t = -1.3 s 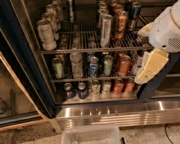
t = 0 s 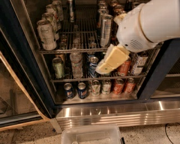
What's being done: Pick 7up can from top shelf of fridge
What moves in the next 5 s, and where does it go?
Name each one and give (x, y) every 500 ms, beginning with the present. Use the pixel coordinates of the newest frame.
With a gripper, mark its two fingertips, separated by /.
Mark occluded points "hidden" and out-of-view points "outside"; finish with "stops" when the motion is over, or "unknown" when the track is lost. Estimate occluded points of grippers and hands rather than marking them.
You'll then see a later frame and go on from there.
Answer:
robot gripper: (97, 71)/(115, 19) (85, 66)/(104, 12) (76, 65)/(99, 10) (61, 59)/(90, 6) (42, 48)/(78, 1) (27, 43)/(65, 2) (18, 47)/(58, 8) (12, 50)/(53, 11) (6, 53)/(49, 15) (2, 57)/(42, 21) (0, 62)/(35, 27)

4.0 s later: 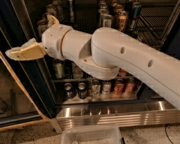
robot gripper: (6, 53)/(49, 15) (2, 57)/(42, 21) (0, 62)/(35, 27) (0, 68)/(29, 33) (0, 73)/(31, 39) (0, 77)/(36, 44) (0, 80)/(39, 53) (0, 81)/(41, 58) stops

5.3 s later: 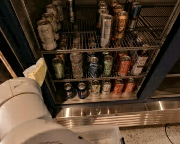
robot gripper: (0, 80)/(42, 58) (0, 80)/(42, 58) (0, 80)/(42, 58) (0, 78)/(54, 62) (0, 77)/(59, 64) (2, 74)/(63, 63) (8, 68)/(73, 62) (14, 64)/(77, 62) (14, 59)/(77, 57) (22, 53)/(82, 53) (26, 50)/(83, 50)

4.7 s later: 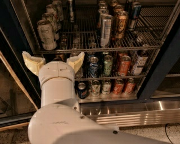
robot gripper: (24, 52)/(83, 53) (27, 50)/(83, 49) (28, 48)/(81, 46) (28, 46)/(80, 43) (28, 44)/(78, 40) (32, 42)/(72, 39) (37, 40)/(66, 38) (32, 36)/(61, 33) (32, 32)/(59, 30) (33, 32)/(59, 30) (34, 30)/(60, 29)

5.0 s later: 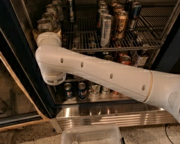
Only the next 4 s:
white and green 7up can: (47, 34) (47, 34) (48, 33) (48, 33) (49, 33) (50, 34) (51, 35) (54, 37) (58, 39)
robot gripper: (34, 30)/(60, 29) (35, 30)/(59, 29) (37, 30)/(58, 29) (37, 30)/(58, 29) (37, 30)/(59, 29) (38, 31)/(60, 29) (39, 32)/(62, 30) (40, 33)/(65, 32) (43, 34)/(69, 35)

